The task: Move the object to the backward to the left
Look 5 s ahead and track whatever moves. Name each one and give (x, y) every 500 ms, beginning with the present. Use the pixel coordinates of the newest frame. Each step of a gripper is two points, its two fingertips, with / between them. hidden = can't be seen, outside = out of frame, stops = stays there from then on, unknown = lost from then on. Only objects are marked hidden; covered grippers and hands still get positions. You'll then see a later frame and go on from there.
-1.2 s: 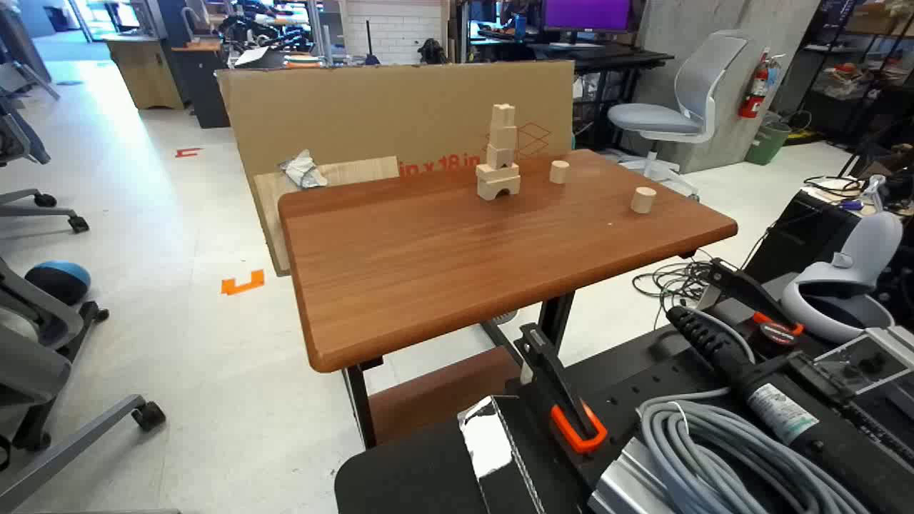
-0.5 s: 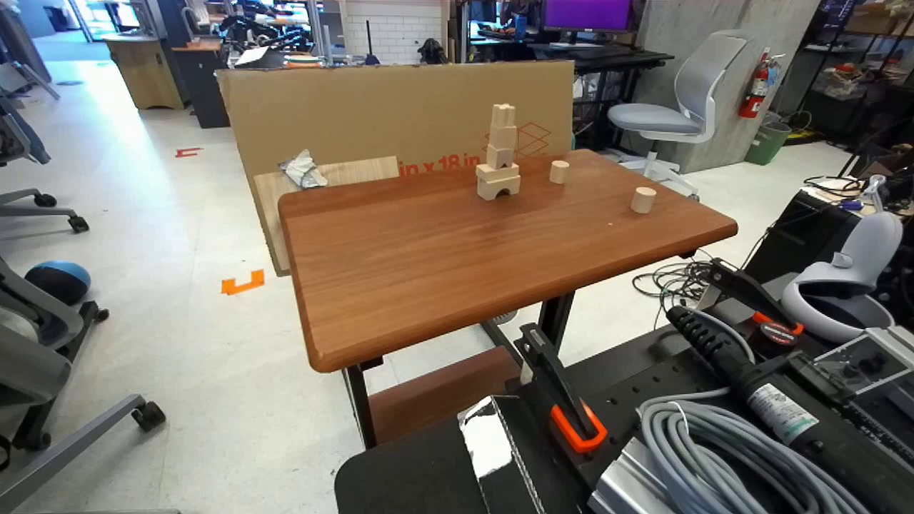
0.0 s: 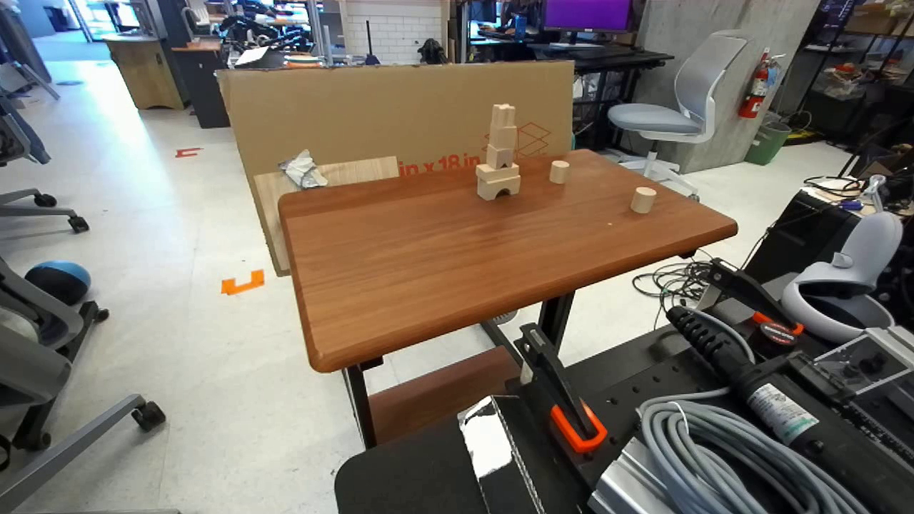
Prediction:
wooden cylinder block: (558, 171) (558, 171) (558, 171) (558, 171) (558, 171) (558, 171) (558, 171) (558, 171) (573, 167) (591, 162) (590, 170)
gripper: outside outside outside (655, 35)/(598, 31) (620, 102)/(574, 104) (603, 134)/(562, 140) (596, 153)/(559, 163) (585, 164)/(552, 178) (579, 171)/(566, 177) (600, 165)/(587, 169) (609, 172)/(592, 174)

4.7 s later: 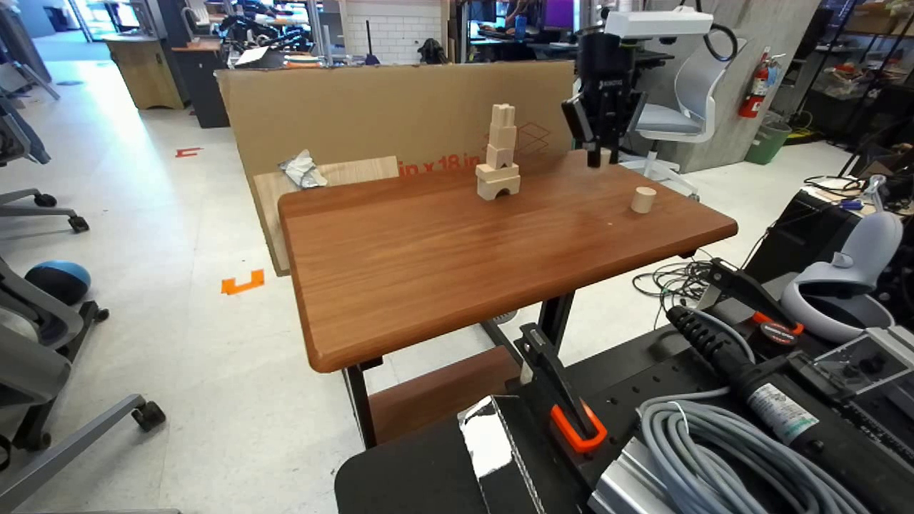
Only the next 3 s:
wooden cylinder block: (601, 160) (578, 179) (534, 204) (533, 218) (533, 224) stops
gripper: (612, 165)/(597, 168) (589, 185)/(571, 187) (546, 205)/(527, 211) (549, 217)/(531, 225) (551, 223)/(535, 232) (545, 227)/(525, 238) (549, 194)/(497, 206)

